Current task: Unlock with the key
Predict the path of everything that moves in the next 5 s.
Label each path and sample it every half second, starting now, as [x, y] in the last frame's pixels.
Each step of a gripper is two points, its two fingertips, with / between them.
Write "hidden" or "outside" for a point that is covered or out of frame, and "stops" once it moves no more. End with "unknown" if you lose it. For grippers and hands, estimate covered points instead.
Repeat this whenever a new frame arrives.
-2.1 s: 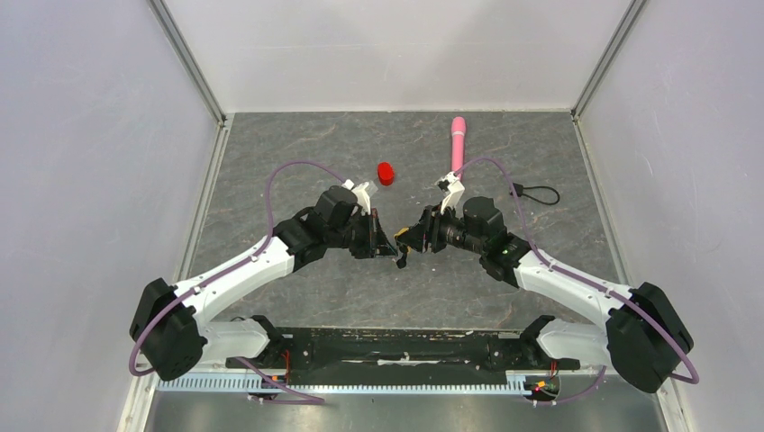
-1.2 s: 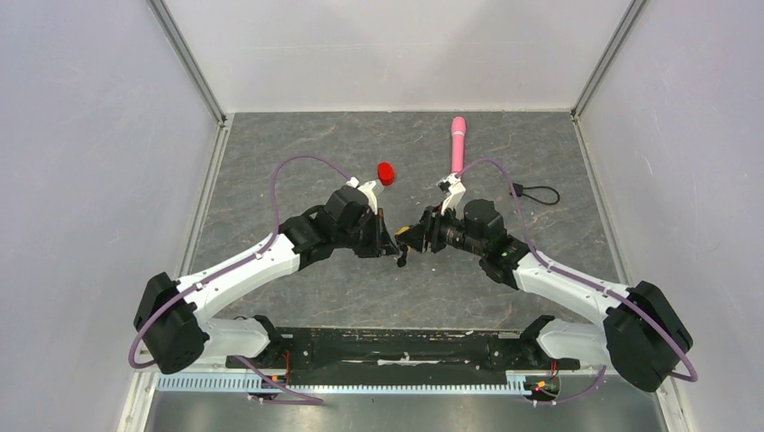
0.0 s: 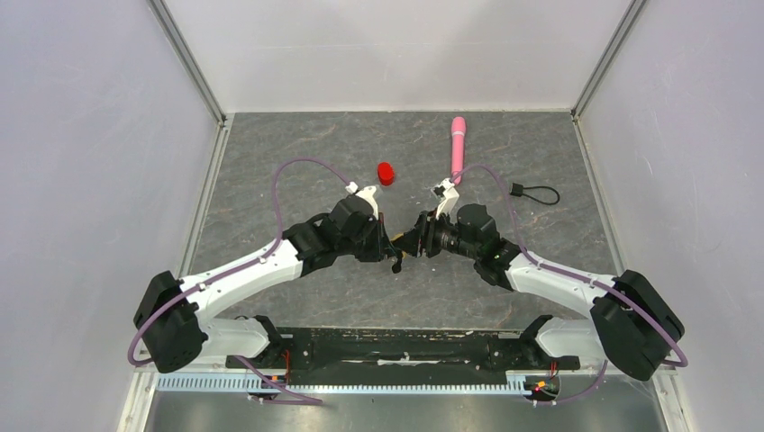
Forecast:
yellow padlock: [402, 240] [401, 241] [403, 251] [406, 257] [408, 257] [409, 255] stops
robot's left gripper: [395, 252]/[395, 252] [393, 250]/[394, 250] [385, 239]/[397, 238] [386, 246]/[395, 246] [391, 253]/[399, 253] [395, 253]/[400, 252] [395, 253]/[399, 253] [401, 252]/[401, 252] [407, 258]/[407, 258] stops
robot's right gripper: [393, 243]/[402, 239] [392, 242]/[400, 239] [394, 250]/[403, 247] [399, 252]/[409, 250] [400, 250]/[410, 248] [402, 248]/[412, 247] [404, 244]/[414, 243] [404, 244]/[414, 243] [407, 249]/[418, 249] [407, 250]/[417, 250] [401, 252]/[412, 253]

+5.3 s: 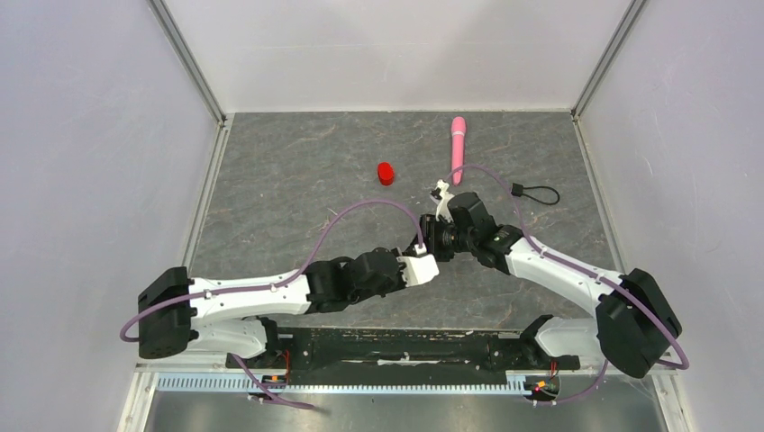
yellow padlock: hidden [418, 243] [416, 237] [414, 238] [404, 238] [384, 235] [388, 235] [396, 237] [399, 236] [401, 236] [394, 241]
black-headed keys: hidden [408, 257] [407, 248] [406, 248] hidden hidden hidden [383, 242] [383, 248] [382, 247] [377, 245]
robot's left gripper: [404, 264]/[406, 269] [393, 242]/[415, 263] [396, 248]/[417, 254] [401, 240]/[419, 244] [410, 240]/[416, 241] [377, 244]/[383, 245] [389, 243]/[393, 244] [396, 244]/[399, 245] [395, 241]/[399, 241] [395, 242]/[399, 239] [386, 245]/[391, 242]
robot's right gripper: [404, 256]/[414, 256] [410, 240]/[421, 241] [408, 227]/[418, 228] [407, 230]/[417, 231] [407, 231]/[416, 232] [419, 217]/[428, 213] [415, 228]/[421, 221] [408, 237]/[412, 231] [410, 236]/[411, 236] [415, 236]/[416, 235] [417, 247]/[432, 232]

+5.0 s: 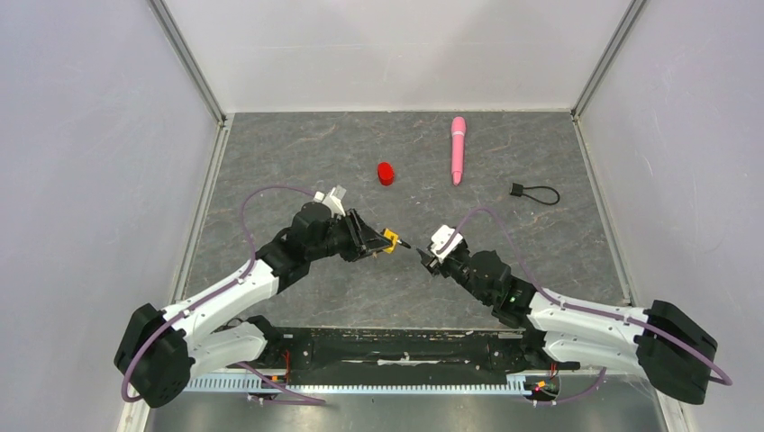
yellow padlock: [394, 241] [395, 238] [396, 234] [401, 236] [409, 242] [410, 243] [412, 243] [415, 229] [408, 209] [412, 202] [412, 202]
black-headed keys: [376, 245] [377, 238] [378, 231] [384, 231] [393, 235] [394, 239] [397, 239] [399, 231] [393, 216] [395, 209] [395, 209]
pink toy microphone: [457, 150] [457, 150] [457, 150] [457, 150] [457, 150] [457, 150] [457, 150] [457, 150] [460, 150] [466, 148] [488, 145]
robot's left gripper: [384, 245]/[390, 242] [383, 243]/[389, 242] [386, 239]/[391, 239] [395, 238]/[399, 238] [405, 246]/[408, 246] [404, 247]/[407, 246] [391, 246]/[402, 241] [336, 226]/[358, 219] [284, 218]/[313, 214] [278, 220]/[307, 216] [274, 221]/[304, 217]
robot's right gripper: [418, 247]/[433, 231] [401, 248]/[425, 229] [407, 239]/[421, 240] [407, 236]/[409, 241] [406, 233]/[406, 235] [407, 233]/[407, 234] [412, 231]/[413, 232] [415, 218]/[419, 220] [405, 192]/[414, 193] [447, 176]/[468, 177] [498, 175]/[524, 179]

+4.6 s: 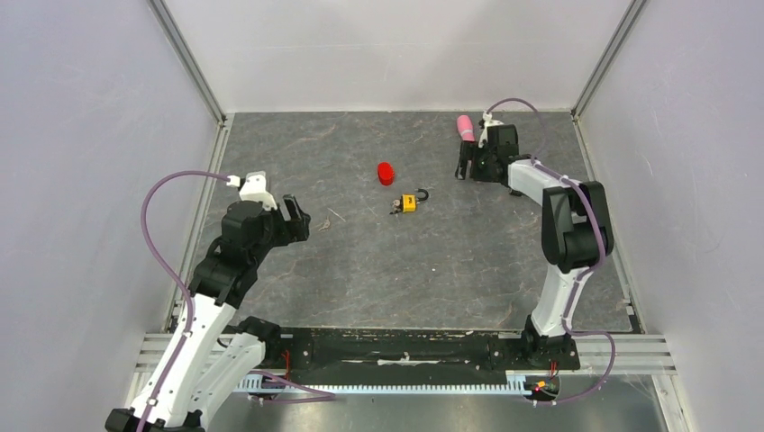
pink toy microphone: [472, 147] [492, 144] [512, 142] [513, 140] [508, 138] [507, 136] [510, 137] [514, 138] [518, 139] stops
black cable lock: [535, 193] [534, 189] [533, 184] [531, 177] hidden hidden hidden [471, 236] [470, 233] [470, 227] [469, 224]
robot's right gripper: [458, 174]/[482, 176] [505, 178]/[529, 182] [512, 180]/[523, 181] [509, 173]/[519, 173] [501, 181]/[512, 181] [470, 213]/[480, 211] [450, 247]/[464, 239] [458, 245]/[480, 245] [466, 242]/[480, 245] [468, 233]/[475, 235] [475, 229]/[484, 230]

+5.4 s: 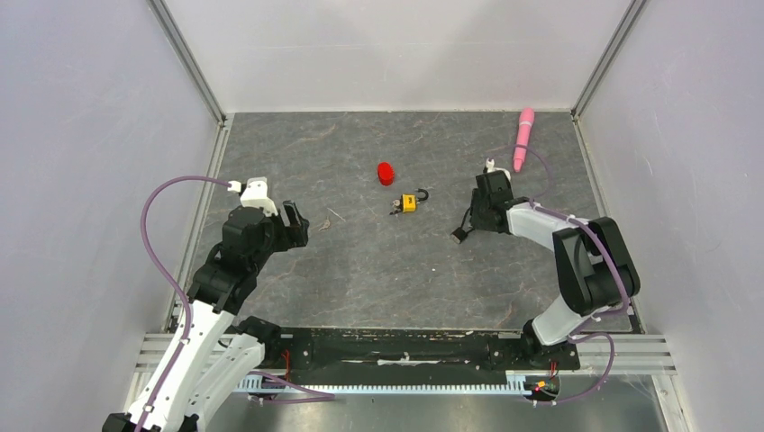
small silver keys: [331, 220] [331, 220] [331, 220] [330, 220] [328, 223] [337, 234] [353, 248] [367, 259] [358, 266] stops
robot's left gripper: [277, 224]/[305, 221] [277, 224]/[306, 221] [288, 233]/[316, 231] [311, 228]/[328, 226] [324, 221]/[336, 220] [331, 221]/[332, 221] [359, 242]/[359, 242] [372, 255]/[372, 255] [341, 265]/[358, 265] [353, 265]/[366, 268] [360, 265]/[361, 265]
robot's right gripper: [473, 222]/[485, 224] [466, 215]/[477, 216] [466, 195]/[488, 197] [462, 213]/[485, 214] [455, 212]/[479, 211] [453, 213]/[479, 212] [430, 236]/[452, 225] [417, 248]/[433, 233] stops

